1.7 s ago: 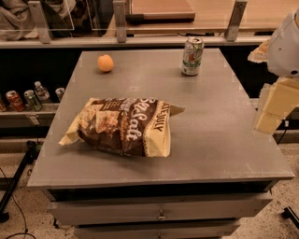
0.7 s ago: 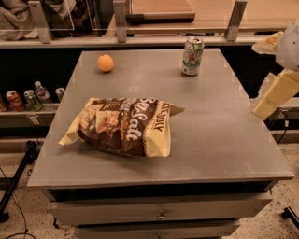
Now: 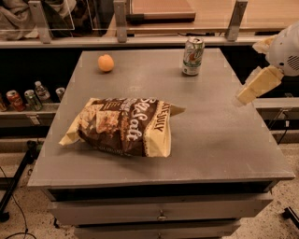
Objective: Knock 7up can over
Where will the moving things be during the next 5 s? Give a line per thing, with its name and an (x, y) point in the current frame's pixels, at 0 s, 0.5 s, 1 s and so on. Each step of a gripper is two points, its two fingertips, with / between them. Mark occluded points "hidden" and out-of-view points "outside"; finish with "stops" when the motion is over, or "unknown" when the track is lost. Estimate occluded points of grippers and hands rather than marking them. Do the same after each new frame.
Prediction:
robot gripper with yellow fingers: (237, 102)/(254, 47) (230, 97)/(252, 48) (222, 92)/(250, 49) (215, 86)/(247, 47) (207, 77)/(242, 42) (199, 70)/(235, 39) (193, 70)/(228, 41) (189, 69)/(223, 42) (184, 69)/(217, 42) (181, 69)/(211, 43) (179, 68)/(207, 44)

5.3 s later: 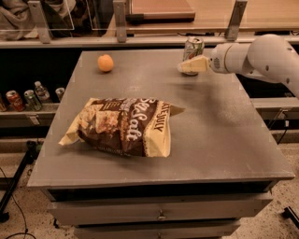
green and silver 7up can: (193, 56) (193, 56) (192, 54) (196, 53) (202, 48) (206, 43) (208, 41) (205, 48) (203, 57) (201, 65) (200, 70)
robot gripper with yellow fingers: (178, 68)/(206, 44) (183, 62)/(196, 47) (184, 57)/(193, 47) (187, 57)/(197, 46) (194, 54)/(204, 42) (199, 52)/(208, 37) (203, 52)/(209, 34) (203, 61)/(204, 39) (202, 70)/(198, 48) (202, 77)/(195, 55) (203, 82)/(193, 60)

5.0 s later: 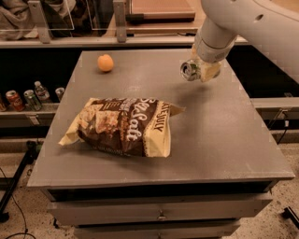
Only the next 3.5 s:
green and silver 7up can: (200, 70) (198, 76) (197, 80) (196, 83) (194, 84) (191, 83) (190, 83) (192, 84)
robot gripper with yellow fingers: (203, 82)/(193, 60) (203, 87)/(190, 66) (202, 91)/(188, 70) (201, 94)/(187, 73) (208, 98)/(182, 65) (215, 101)/(177, 58) (215, 101)/(178, 58) (215, 101)/(180, 57)

